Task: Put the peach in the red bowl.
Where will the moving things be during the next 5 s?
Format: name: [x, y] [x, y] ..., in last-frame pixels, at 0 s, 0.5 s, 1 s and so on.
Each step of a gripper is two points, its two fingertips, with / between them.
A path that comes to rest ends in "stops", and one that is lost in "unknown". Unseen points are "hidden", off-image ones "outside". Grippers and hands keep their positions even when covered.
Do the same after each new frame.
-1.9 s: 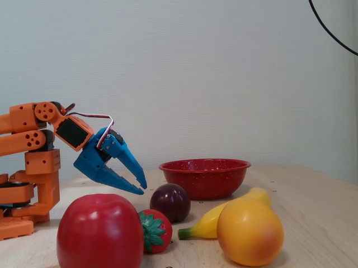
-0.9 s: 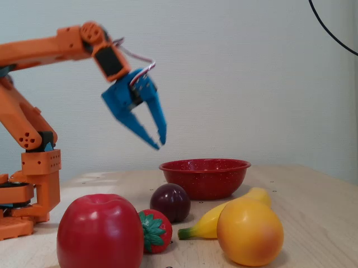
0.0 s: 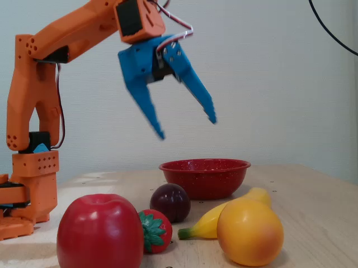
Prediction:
blue gripper: [163, 138]/[215, 123] [152, 196]/[261, 143] [183, 228]/[293, 156] [200, 245]/[309, 175] [206, 252]/[313, 182] [209, 254]/[315, 183] [212, 259]/[318, 185] [219, 261]/[322, 182] [221, 261]/[317, 199] [221, 261]/[309, 221] [222, 261]/[299, 233]

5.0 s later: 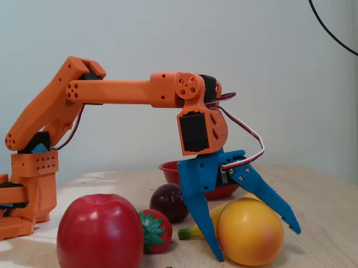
yellow-orange peach: [250, 232] [243, 215] [236, 199] [229, 183] [209, 144] [188, 105] [188, 126] [206, 162] [213, 176] stops
blue gripper: [222, 261]/[299, 233] [214, 243]/[290, 218] [207, 225]/[281, 203] [200, 207]/[271, 188] [190, 167]/[240, 142] [179, 127]/[209, 95] [179, 146]/[205, 119] [187, 164]/[215, 142] [189, 144]/[206, 131] [173, 123]/[177, 118] [151, 147]/[154, 141]

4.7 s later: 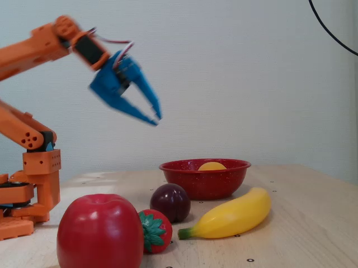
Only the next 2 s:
blue gripper: [157, 125]/[161, 119] [147, 161]/[149, 155] [162, 169]/[163, 163] [154, 180]/[156, 174] [146, 191]/[148, 185]

